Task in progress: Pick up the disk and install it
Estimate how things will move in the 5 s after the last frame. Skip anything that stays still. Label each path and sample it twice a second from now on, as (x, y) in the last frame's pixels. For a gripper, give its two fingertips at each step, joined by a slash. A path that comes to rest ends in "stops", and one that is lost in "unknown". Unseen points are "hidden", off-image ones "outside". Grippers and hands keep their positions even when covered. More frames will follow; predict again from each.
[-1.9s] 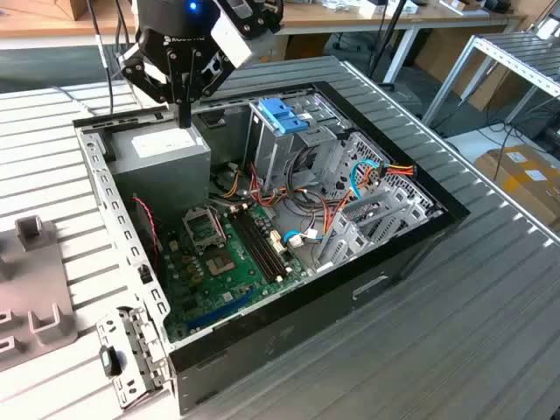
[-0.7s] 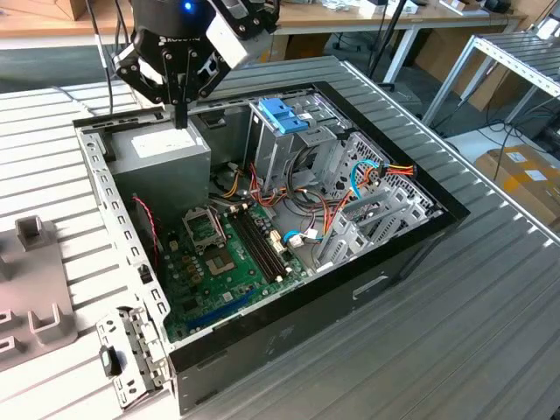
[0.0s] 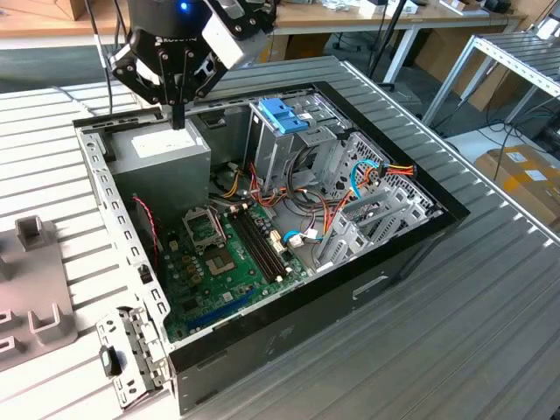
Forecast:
gripper: (178, 128)/(178, 128) (177, 128)/(176, 128) (174, 129)/(173, 129) (172, 129)/(171, 129) (170, 130)/(170, 130) (168, 130)/(168, 130) (166, 130)/(166, 131) (165, 131)/(165, 131) (163, 131)/(163, 131) (162, 131)/(161, 131) (158, 132)/(158, 132)

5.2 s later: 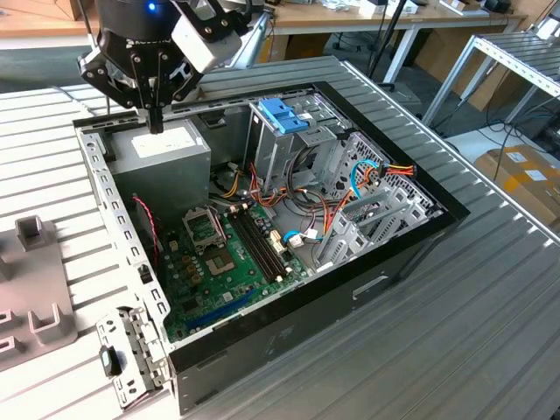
gripper: (158, 132)/(157, 132) (156, 133)/(155, 133) (153, 133)/(153, 133) (151, 134)/(151, 134) (150, 134)/(149, 134) (149, 134)/(148, 134) (147, 134)/(147, 135) (146, 135)/(146, 135) stops

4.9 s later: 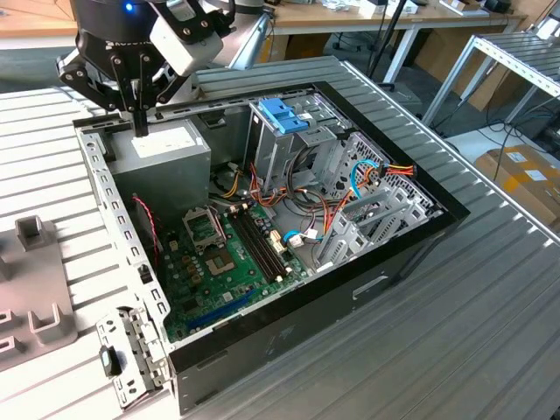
gripper: (142, 136)/(142, 136) (141, 136)/(140, 136) (139, 136)/(139, 136) (138, 136)/(138, 136) (137, 137)/(137, 137) (136, 137)/(135, 137) (134, 137)/(133, 137) (133, 138)/(132, 138) stops

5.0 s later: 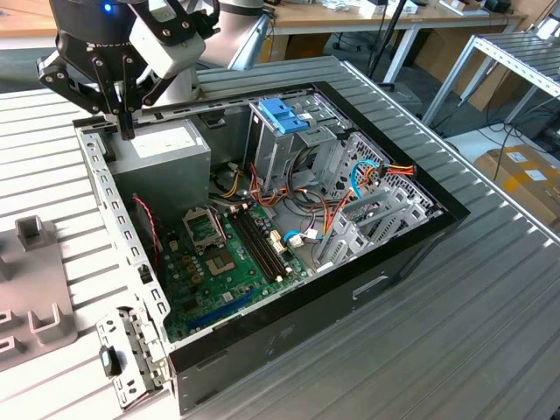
gripper: (129, 138)/(128, 139) (127, 139)/(127, 139) (126, 139)/(126, 139) (124, 139)/(124, 140) (123, 140)/(122, 140) (122, 140)/(121, 140) (120, 140)/(119, 140) (119, 141)/(118, 141) (117, 141)/(117, 141) stops

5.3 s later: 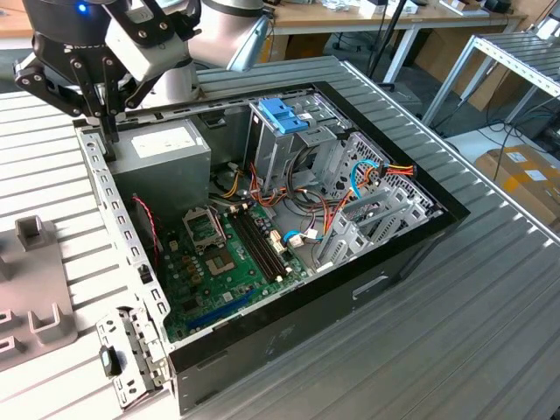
gripper: (113, 142)/(113, 142) (112, 142)/(112, 142) (111, 142)/(110, 142) (109, 143)/(109, 143) (108, 143)/(107, 143) (106, 143)/(105, 143) (105, 144)/(104, 144) (104, 144)/(103, 144) (102, 144)/(101, 144) stops

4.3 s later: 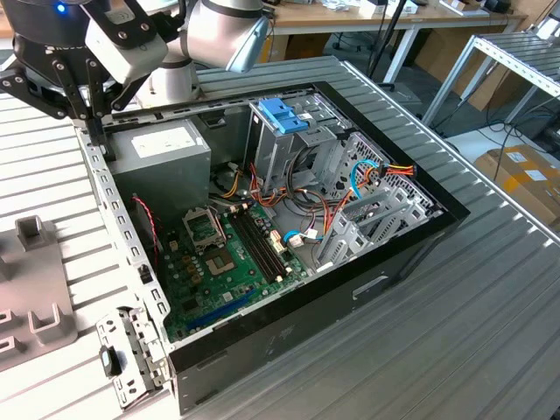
gripper: (101, 144)/(100, 145) (99, 145)/(98, 145) (98, 145)/(97, 145) (96, 145)/(96, 146) (95, 146)/(94, 146) (93, 146)/(92, 146) (91, 147)/(90, 147) (89, 147)/(89, 147) (88, 147)/(87, 147) stops

